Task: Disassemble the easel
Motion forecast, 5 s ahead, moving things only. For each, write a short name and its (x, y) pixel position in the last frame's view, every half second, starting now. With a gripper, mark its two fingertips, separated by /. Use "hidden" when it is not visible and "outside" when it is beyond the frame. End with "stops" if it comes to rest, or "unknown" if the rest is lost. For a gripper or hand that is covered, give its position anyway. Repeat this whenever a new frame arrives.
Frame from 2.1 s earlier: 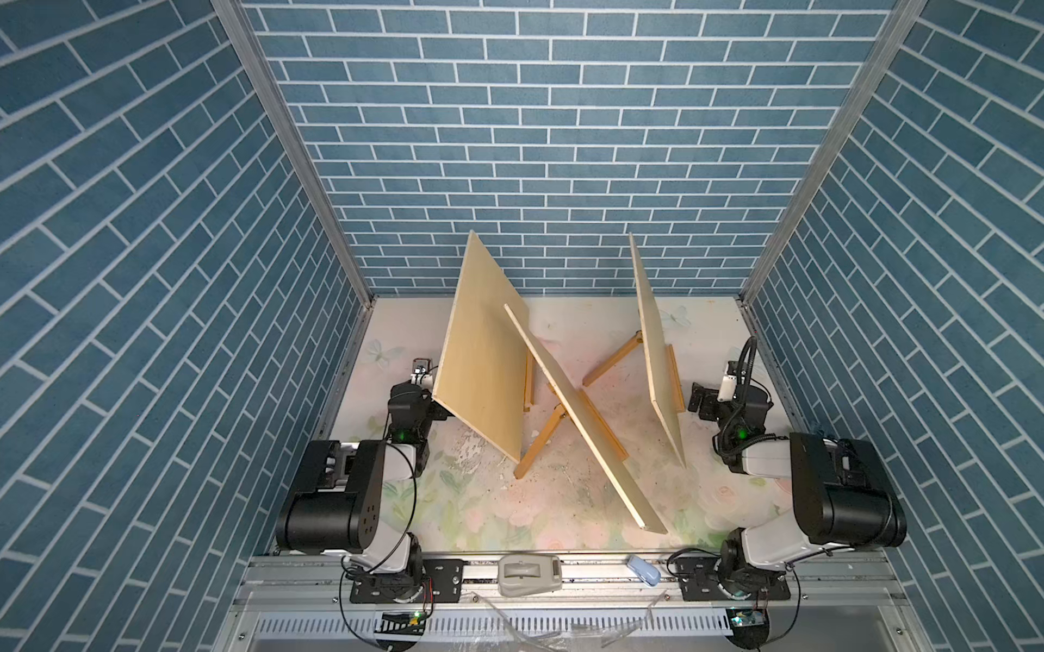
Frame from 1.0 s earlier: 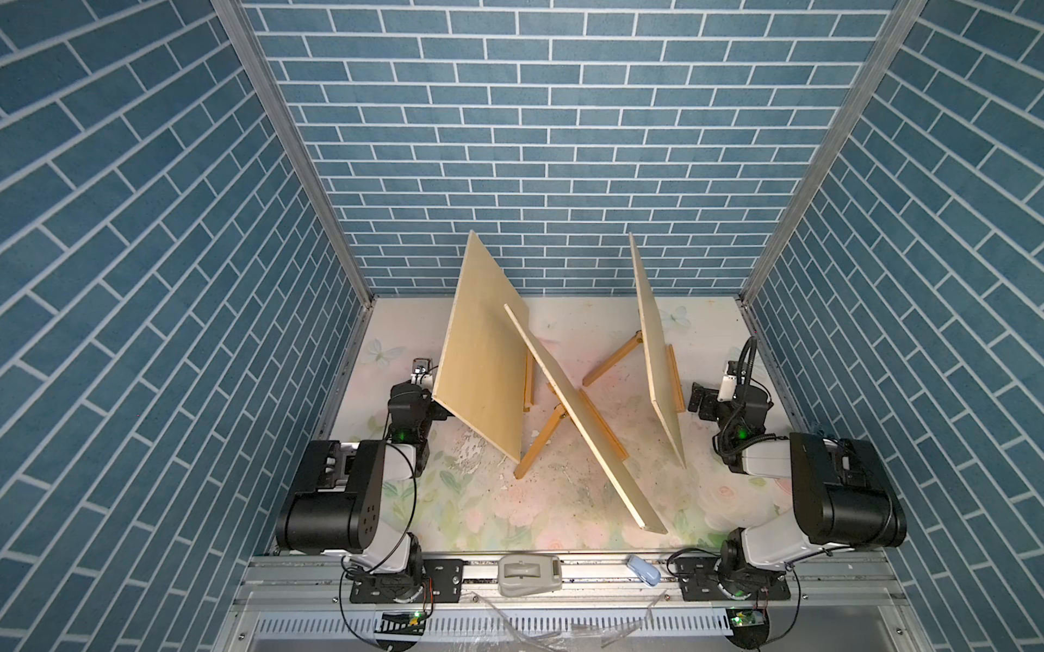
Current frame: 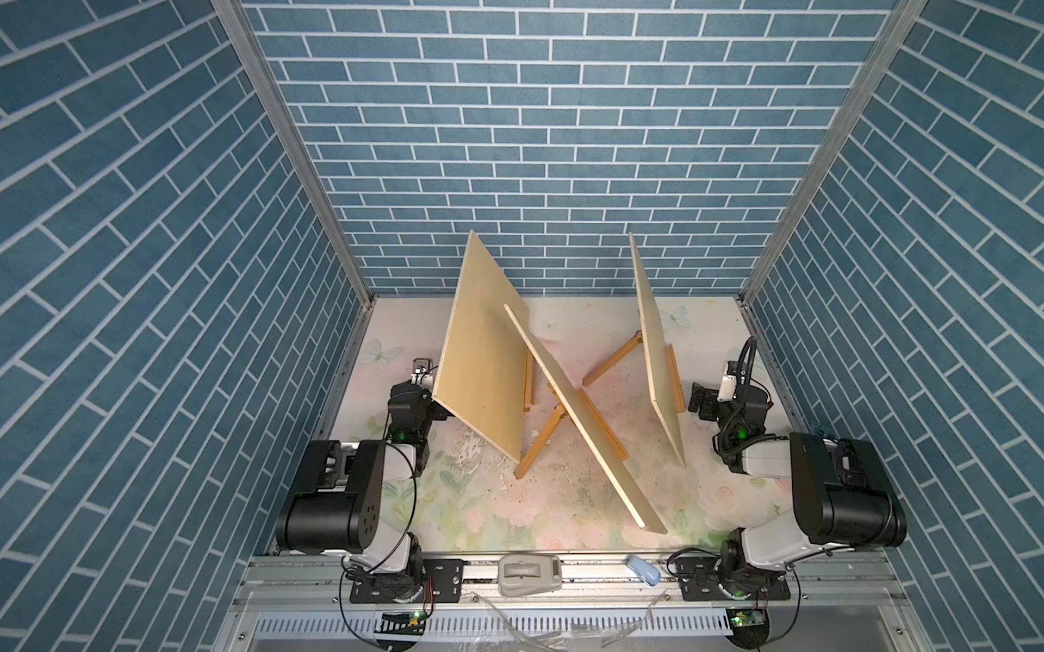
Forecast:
left gripper: (454, 407)/(454, 414) (436, 362)/(436, 378) (390, 347)/(393, 372) (387, 310)/(391, 334) (429, 293)/(429, 308) (445, 288)/(444, 301) (457, 285)/(458, 298) (470, 287)/(462, 303) stops
right gripper: (692, 393)/(688, 409) (718, 380)/(711, 398) (744, 367)/(736, 385) (732, 342)/(731, 357) (703, 331)/(701, 342) (693, 333)/(693, 345) stops

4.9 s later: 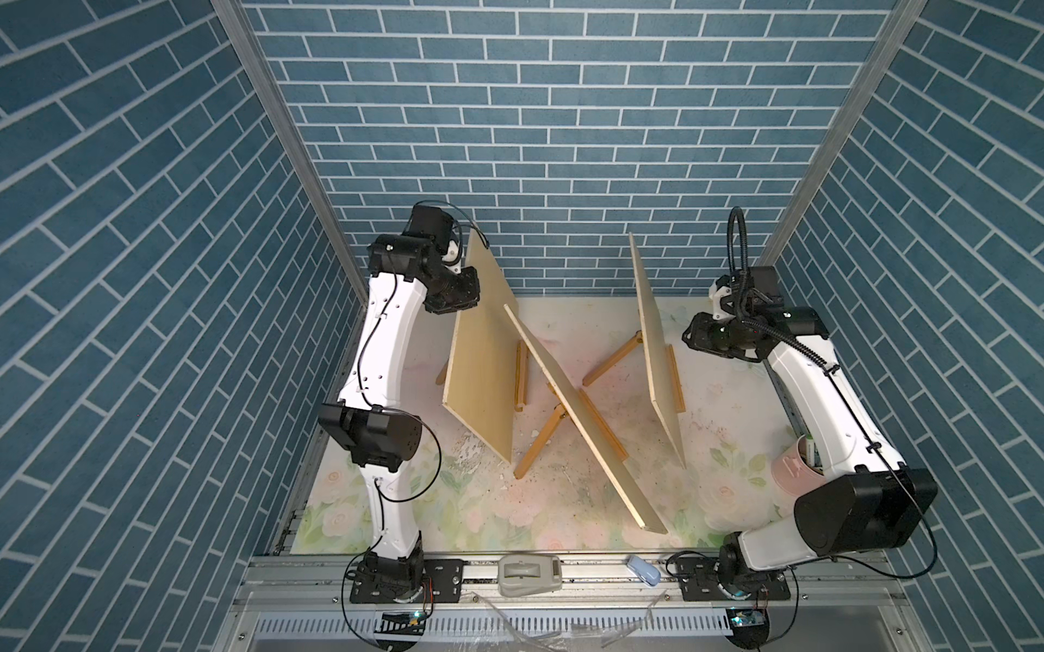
light plywood board: (483, 350) (466, 350) (446, 350) (414, 350) (399, 379) (411, 386) (429, 375) (447, 380) (446, 384) stops
small wooden easel stand: (493, 357) (493, 357) (493, 357) (493, 357) (493, 357) (493, 357) (504, 354) (514, 354) stops
left gripper: (476, 290)/(463, 302) (452, 296)/(439, 307) (427, 302)/(414, 313) (398, 311)/(386, 324) (394, 322)/(382, 333) (409, 324)/(398, 334) (421, 319)/(413, 329) (439, 333)/(431, 339) (431, 339)/(423, 345) (423, 345)/(417, 351) (420, 350)/(415, 355)

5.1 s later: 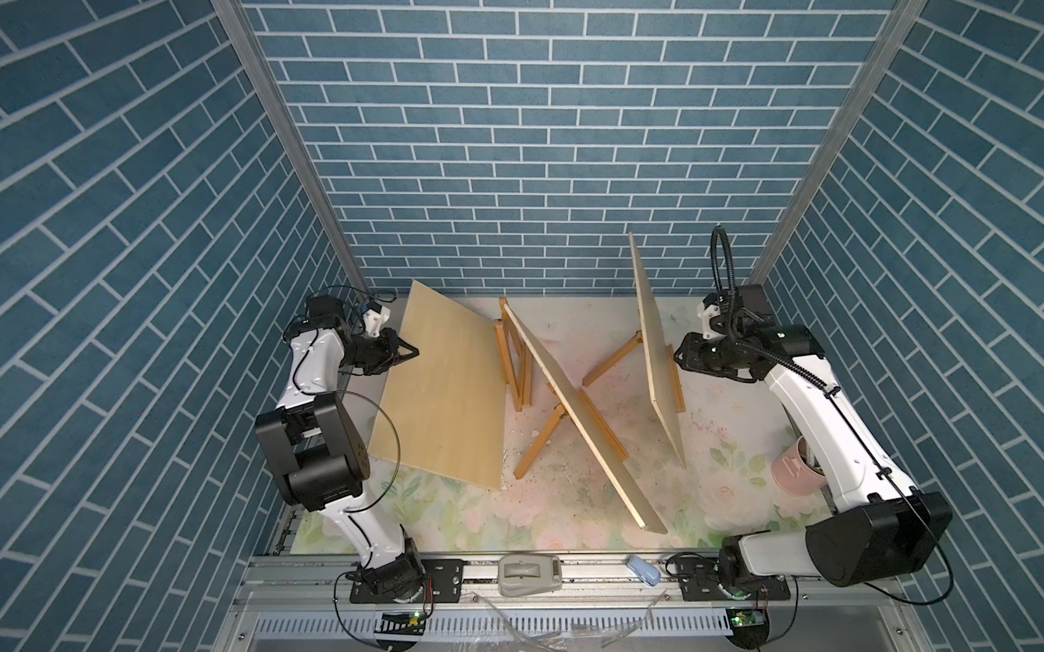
small wooden easel stand: (514, 354) (513, 354) (507, 357) (486, 364) (481, 372) stops
left gripper: (419, 350)/(414, 355) (417, 356)/(412, 361) (420, 357)/(415, 362) (421, 360)/(416, 365) (416, 367)/(412, 374) (394, 376)/(396, 391) (386, 366)/(390, 382) (394, 367)/(396, 381) (414, 378)/(415, 390) (433, 380)/(435, 393) (441, 371)/(442, 385)

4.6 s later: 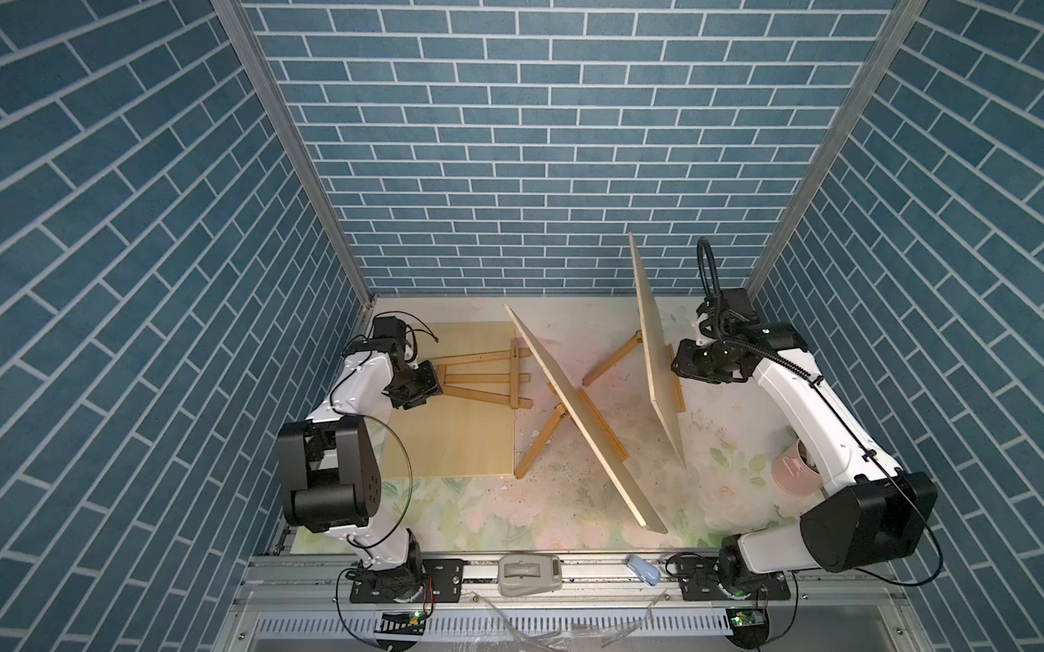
small wooden easel stand: (481, 375) (481, 375) (481, 375) (481, 375) (481, 373) (476, 369) (457, 362) (430, 350) (427, 357) (423, 364) (422, 371)
left gripper: (437, 380)/(439, 393) (442, 369)/(442, 382) (446, 359)/(446, 372) (449, 356)/(449, 369) (450, 355)/(450, 367) (448, 353)/(448, 361) (430, 339)/(430, 347) (400, 318)/(400, 328) (384, 320)/(384, 330) (368, 323)/(368, 332) (357, 324)/(357, 334)
right gripper: (672, 359)/(672, 370) (672, 359)/(672, 370) (672, 359)/(672, 370) (672, 360)/(672, 371) (672, 360)/(672, 371) (673, 358)/(673, 370) (678, 356)/(678, 367) (668, 349)/(668, 363) (589, 343)/(588, 360) (510, 336)/(508, 356) (446, 331)/(443, 354)

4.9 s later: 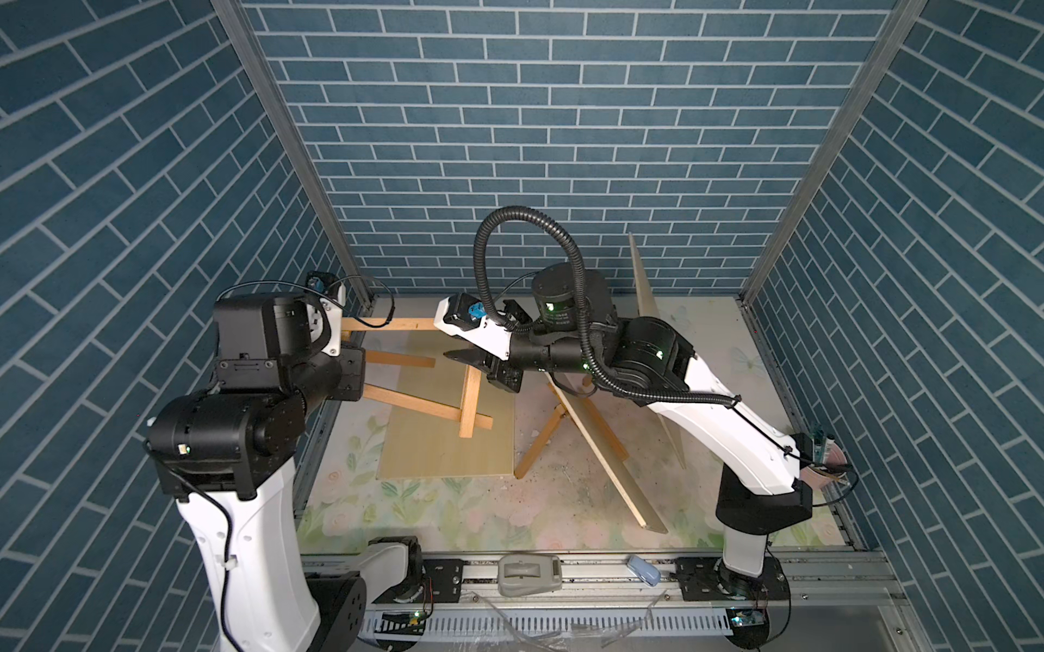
small wooden easel stand: (421, 370) (428, 373) (435, 376) (440, 377) (436, 374) (442, 352) (523, 285) (672, 247) (766, 297) (781, 329) (771, 343)
left gripper: (356, 324)/(356, 334) (365, 323)/(364, 334) (374, 322)/(372, 333) (382, 320)/(379, 333) (386, 317)/(381, 334) (361, 315)/(360, 350) (329, 325)/(334, 363) (360, 313)/(365, 341) (403, 283)/(406, 312) (410, 282)/(413, 310) (411, 282)/(414, 310)
right gripper: (447, 331)/(444, 354) (444, 333)/(441, 355) (441, 336)/(438, 356) (439, 337)/(435, 356) (439, 337)/(434, 351) (458, 318)/(452, 330) (560, 257)/(551, 268) (714, 231)/(701, 240) (806, 295)/(792, 300) (821, 326)/(808, 330) (806, 338)/(793, 339)

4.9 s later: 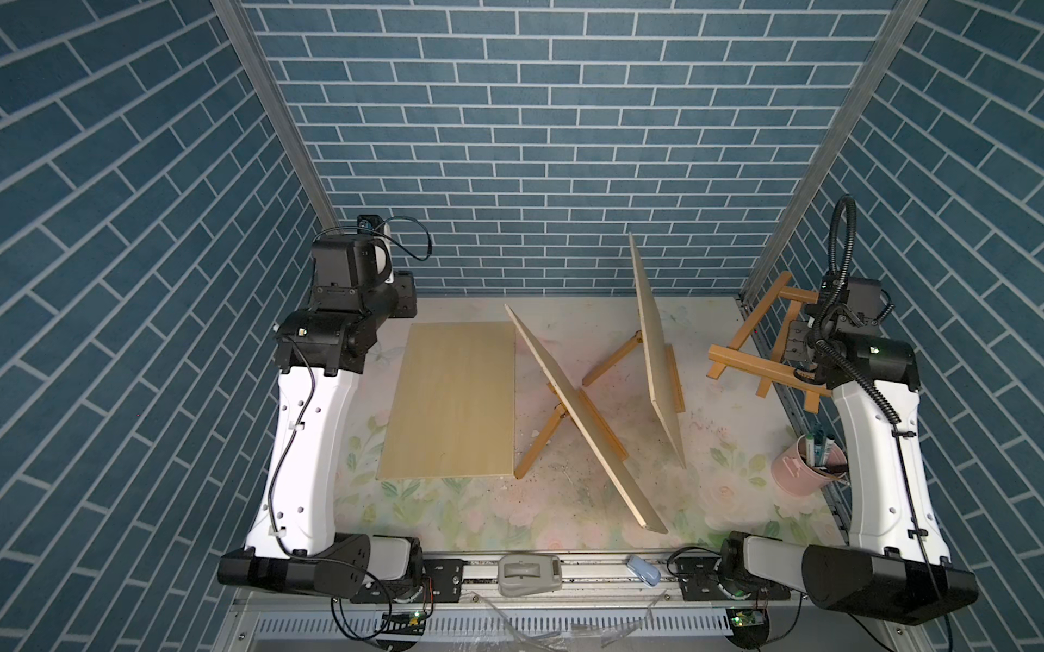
small wooden easel stand: (773, 342) (761, 347) (748, 352) (736, 357) (728, 350) stops
left gripper: (411, 282)/(414, 310) (411, 282)/(414, 310) (411, 282)/(414, 310) (411, 282)/(414, 310) (403, 278)/(406, 306) (400, 278)/(403, 307) (402, 281)/(405, 309) (403, 287)/(407, 315) (414, 310)/(416, 337) (436, 355)/(436, 379) (490, 427)/(482, 451)
right gripper: (809, 337)/(796, 339) (792, 340)/(779, 341) (774, 342)/(762, 343) (757, 344)/(746, 346) (747, 338)/(737, 340) (743, 337)/(730, 339) (744, 336)/(729, 337) (747, 329)/(732, 331) (740, 331)/(730, 338) (721, 336)/(718, 351) (723, 335)/(721, 351)

